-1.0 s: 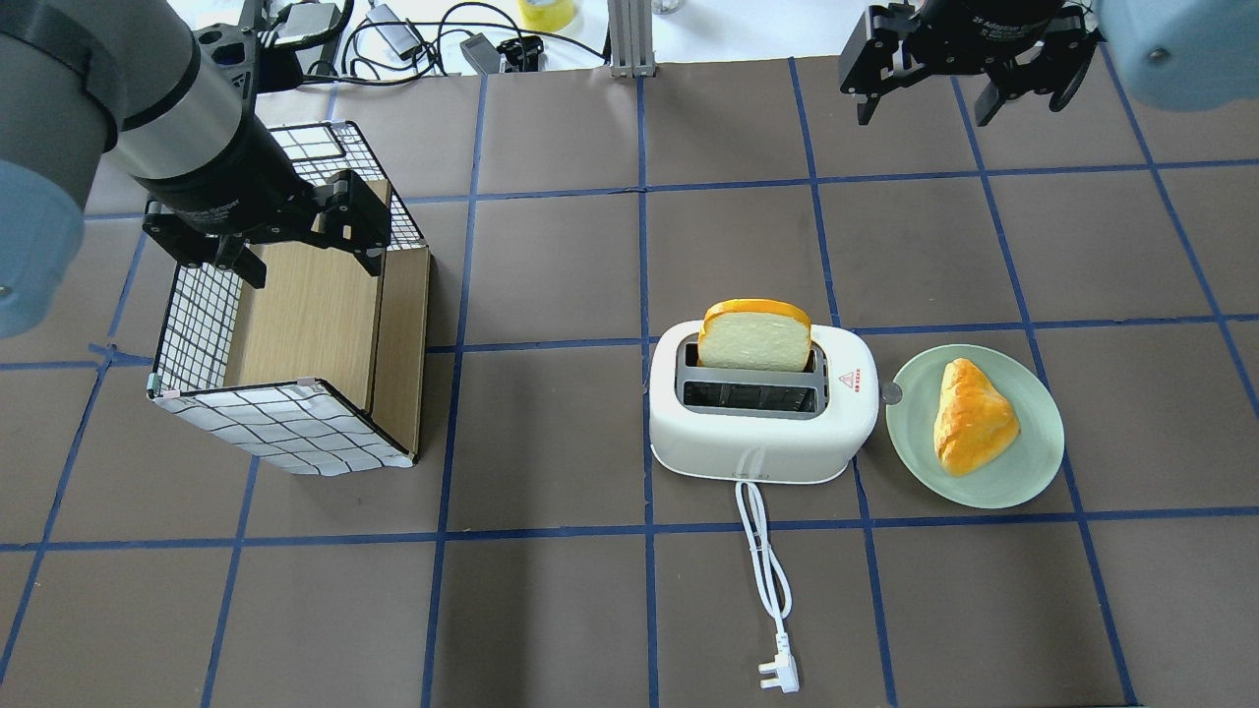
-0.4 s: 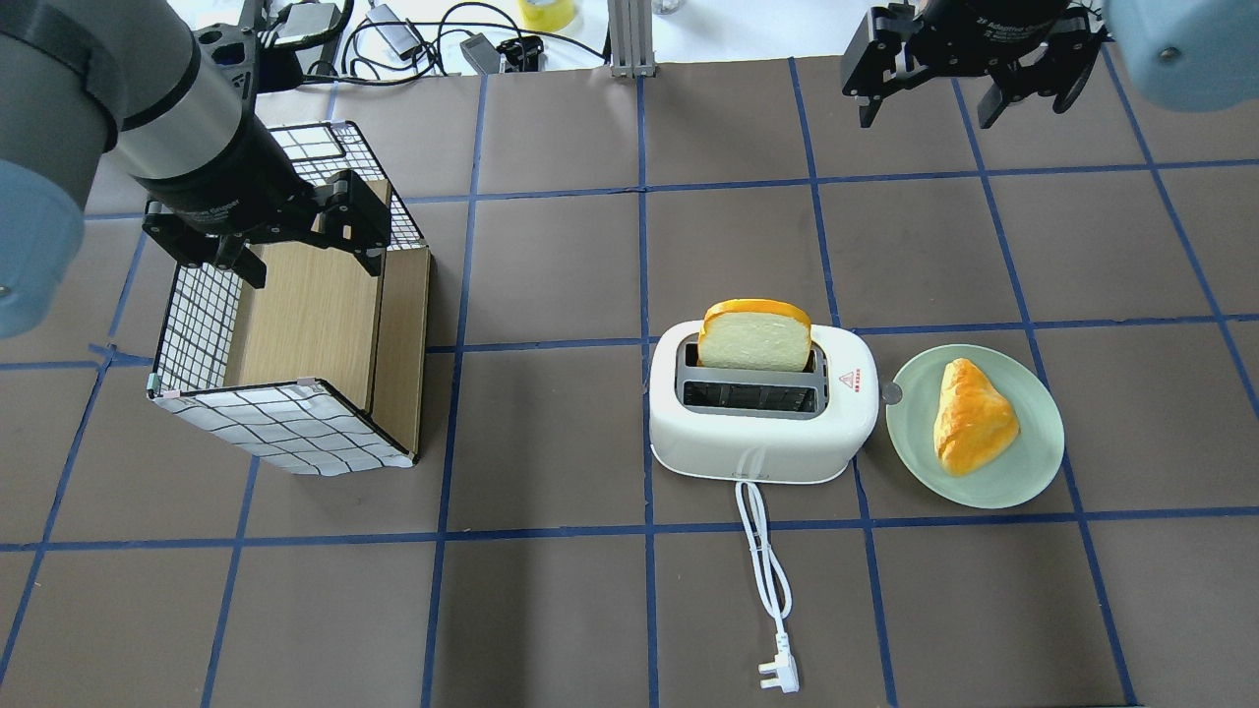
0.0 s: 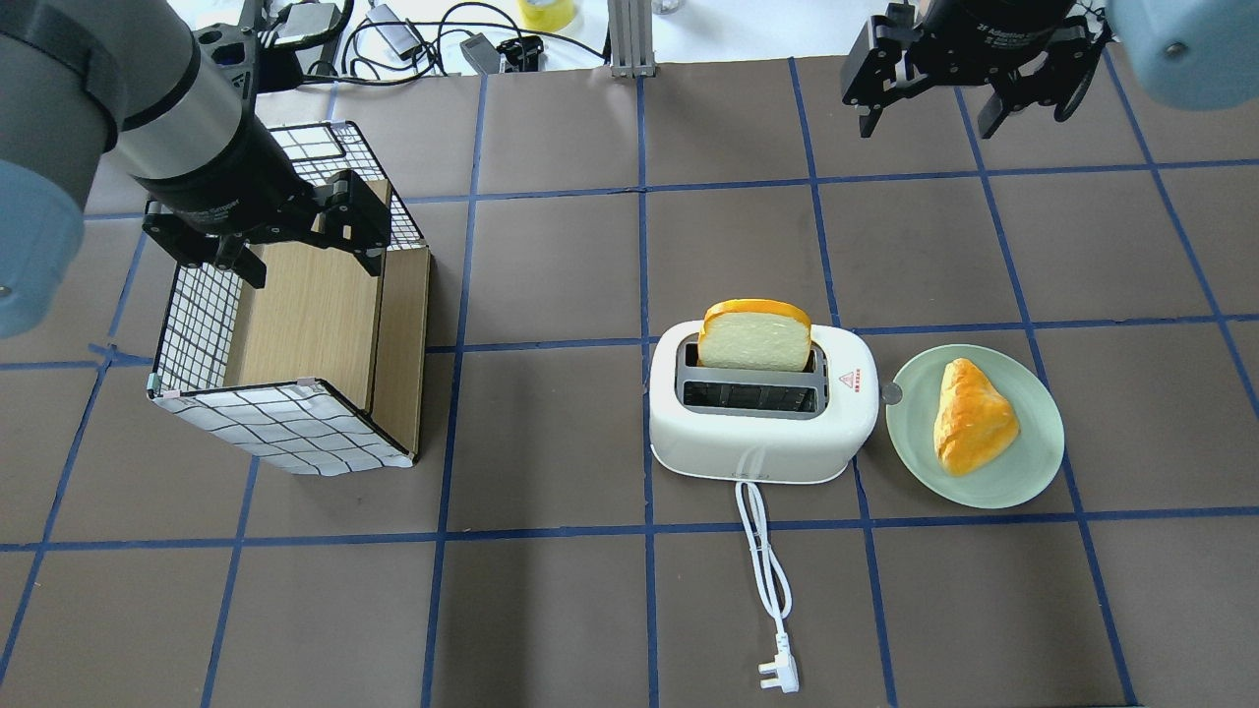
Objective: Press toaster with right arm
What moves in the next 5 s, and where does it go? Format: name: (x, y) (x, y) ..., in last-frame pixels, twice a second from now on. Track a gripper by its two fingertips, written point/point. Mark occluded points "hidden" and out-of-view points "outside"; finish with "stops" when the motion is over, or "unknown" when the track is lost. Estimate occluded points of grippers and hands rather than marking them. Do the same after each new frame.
robot's right gripper: (869, 132)/(979, 132) (887, 176)/(990, 175) (987, 232)/(998, 232) (1009, 275)/(1009, 275) (965, 321)/(966, 321) (920, 356)/(920, 356) (908, 385)/(909, 385) (896, 390)/(896, 390) stops

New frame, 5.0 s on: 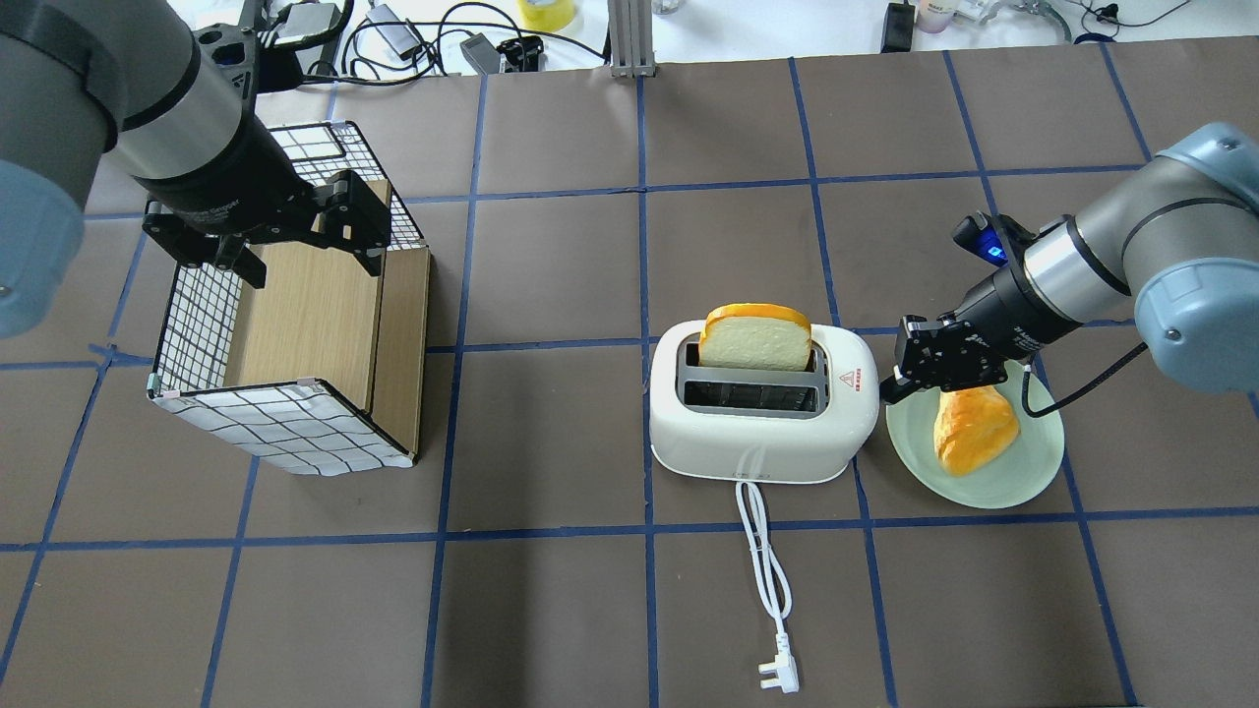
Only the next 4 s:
robot's right gripper: (889, 395)/(889, 395) (887, 400)/(887, 400) (883, 412)/(883, 412) (884, 412)/(884, 412) (910, 359)/(911, 359) (964, 296)/(964, 296) (933, 247)/(933, 247) (854, 235)/(855, 235) (832, 167)/(900, 167)

